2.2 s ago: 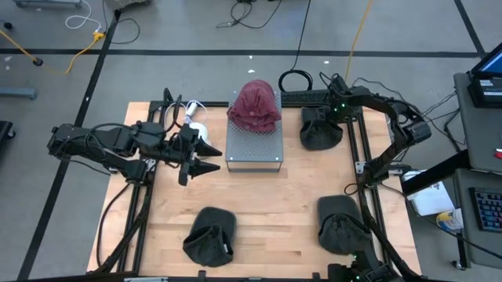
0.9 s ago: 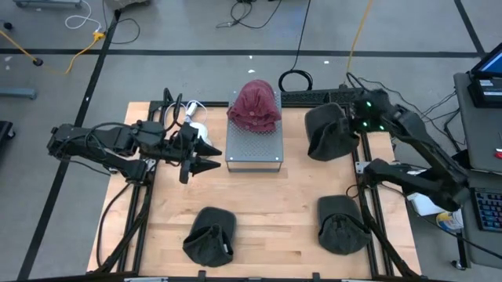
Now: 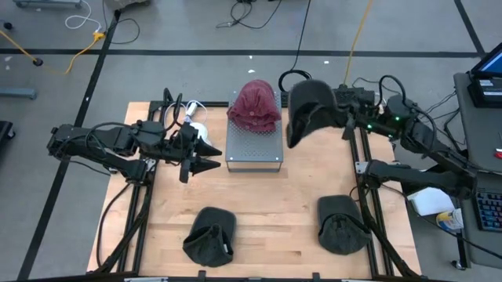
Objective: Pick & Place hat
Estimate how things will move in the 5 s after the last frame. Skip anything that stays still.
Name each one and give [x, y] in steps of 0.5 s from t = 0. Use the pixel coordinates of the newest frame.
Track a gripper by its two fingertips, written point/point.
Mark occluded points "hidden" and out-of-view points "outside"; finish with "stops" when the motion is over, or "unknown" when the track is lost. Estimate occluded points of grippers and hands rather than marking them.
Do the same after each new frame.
dark gray baseball cap: [313, 110] [289, 126] [266, 147] [256, 179] [262, 209] [267, 211] [259, 203] [254, 200] [252, 203] [247, 200] [226, 182]
robot's left gripper: [222, 154]/[221, 164] [222, 154]/[221, 162] [219, 146]/[216, 150] [214, 146]/[205, 147] [209, 147]/[197, 146] [219, 158]/[206, 154] [230, 170]/[216, 165] [230, 177]/[215, 173] [222, 176]/[212, 174] [216, 178]/[214, 177] [191, 159]/[191, 159]
robot's right gripper: [324, 107]/[325, 107] [303, 108]/[303, 107] [291, 132]/[291, 130] [279, 165]/[279, 163] [289, 189]/[288, 187] [290, 186]/[289, 183] [281, 180]/[281, 178] [277, 178]/[277, 175] [274, 181]/[274, 177] [274, 183]/[272, 176] [267, 194]/[261, 184]

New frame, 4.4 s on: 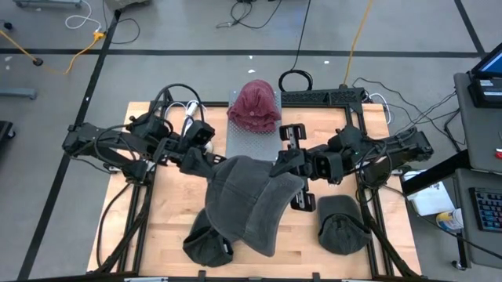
dark gray baseball cap: [252, 204] [230, 186] [208, 168] [200, 155] [212, 152] [222, 164] [231, 167] [236, 165] [250, 141] [259, 138] [256, 134]
robot's left gripper: [215, 178]/[215, 178] [198, 162]/[197, 162] [177, 148]/[176, 148] [187, 146]/[187, 146] [208, 141]/[208, 141] [222, 153]/[222, 153] [231, 167]/[231, 167] [238, 163]/[238, 164] [246, 135]/[246, 135] [250, 129]/[250, 129] [253, 117]/[253, 118]
robot's right gripper: [274, 181]/[273, 176] [269, 187]/[263, 176] [272, 196]/[269, 187] [287, 176]/[286, 165] [290, 172]/[290, 161] [299, 164]/[300, 153] [309, 156]/[311, 145] [311, 154]/[314, 143] [313, 152]/[316, 141] [313, 152]/[316, 141] [312, 145]/[315, 134]

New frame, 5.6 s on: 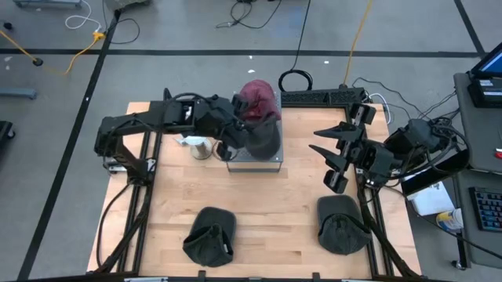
robot's left gripper: [254, 129]/[254, 130] [253, 129]/[253, 130] [259, 123]/[259, 123] [260, 114]/[260, 115] [260, 121]/[260, 121] [262, 123]/[262, 123] [259, 112]/[258, 120] [252, 108]/[254, 124] [223, 121]/[233, 133] [210, 128]/[219, 137] [207, 136]/[215, 145]
robot's right gripper: [311, 145]/[315, 134] [310, 146]/[313, 135] [309, 147]/[313, 136] [309, 147]/[313, 136] [309, 147]/[312, 137] [308, 148]/[312, 137] [308, 149]/[311, 138] [299, 154]/[300, 144] [272, 154]/[273, 146] [250, 148]/[250, 142] [249, 142]/[250, 136]

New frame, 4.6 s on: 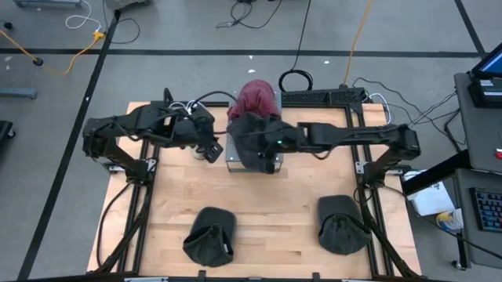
robot's left gripper: [208, 130]/[217, 139] [207, 136]/[214, 145] [207, 138]/[214, 146] [207, 138]/[215, 146] [209, 138]/[216, 146] [209, 138]/[216, 145] [209, 138]/[216, 145] [210, 139]/[215, 146] [209, 141]/[216, 148] [210, 142]/[215, 148] [215, 141]/[221, 148]
robot's right gripper: [250, 149]/[250, 143] [249, 140]/[251, 134] [252, 139]/[254, 134] [252, 139]/[254, 134] [252, 135]/[253, 129] [258, 162]/[258, 156] [260, 185]/[259, 181] [253, 174]/[253, 171] [251, 164]/[251, 162] [251, 154]/[251, 152] [249, 147]/[249, 145]

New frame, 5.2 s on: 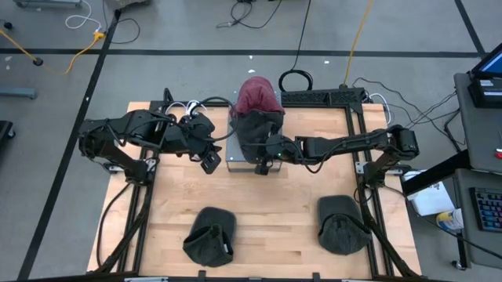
dark gray baseball cap: [343, 225] [343, 225] [343, 225] [343, 225] [343, 225] [343, 225] [343, 225] [346, 227] [329, 219] [296, 193] [266, 165]
robot's left gripper: [215, 141]/[221, 148] [217, 142]/[221, 148] [216, 141]/[222, 148] [213, 141]/[225, 155] [214, 149]/[224, 163] [213, 150]/[224, 164] [214, 151]/[224, 164] [215, 152]/[225, 164] [214, 153]/[223, 163] [208, 143]/[214, 151] [202, 133]/[206, 141]
robot's right gripper: [249, 145]/[249, 144] [244, 144]/[245, 143] [259, 158]/[261, 149] [298, 191]/[295, 181] [313, 205]/[304, 196] [318, 222]/[307, 216] [330, 222]/[319, 219] [337, 216]/[332, 214] [329, 208]/[329, 207] [305, 180]/[305, 180] [292, 158]/[292, 158]

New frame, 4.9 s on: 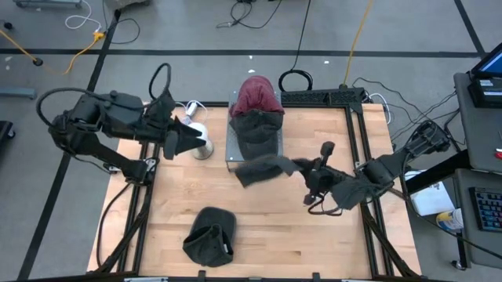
dark gray baseball cap: [266, 169] [268, 138] [271, 110] [275, 98] [276, 97] [273, 99] [270, 105] [260, 124] [241, 132] [233, 140] [230, 146]
robot's left gripper: [203, 134]/[207, 142] [201, 124]/[198, 129] [202, 122]/[197, 120] [225, 113]/[220, 108] [250, 115]/[247, 109] [254, 109]/[252, 104] [253, 107]/[253, 107] [242, 106]/[242, 105] [219, 106]/[218, 106] [212, 115]/[212, 115] [213, 127]/[212, 127]
robot's right gripper: [292, 163]/[292, 162] [293, 132]/[294, 131] [296, 104]/[296, 104] [301, 97]/[302, 96] [305, 94]/[306, 94] [303, 96]/[303, 96] [294, 105]/[296, 104] [284, 132]/[289, 126] [275, 172]/[276, 161] [267, 161]/[265, 163] [276, 151]/[269, 155]

